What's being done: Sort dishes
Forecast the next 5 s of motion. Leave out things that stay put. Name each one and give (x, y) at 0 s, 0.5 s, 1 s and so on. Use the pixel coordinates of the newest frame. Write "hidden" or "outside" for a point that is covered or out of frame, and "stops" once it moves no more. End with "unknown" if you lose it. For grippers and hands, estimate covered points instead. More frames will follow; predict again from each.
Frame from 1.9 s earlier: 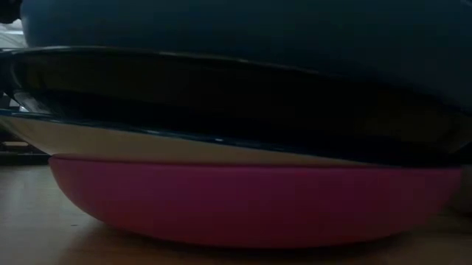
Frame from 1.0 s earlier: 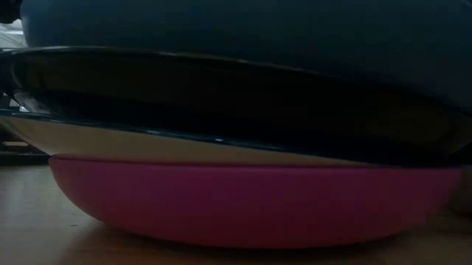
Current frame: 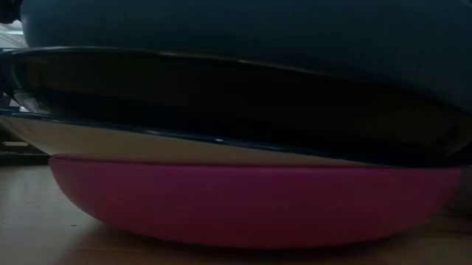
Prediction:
dark blue bowl: (260, 43) (260, 43) (240, 46) (230, 49) (233, 49) stops

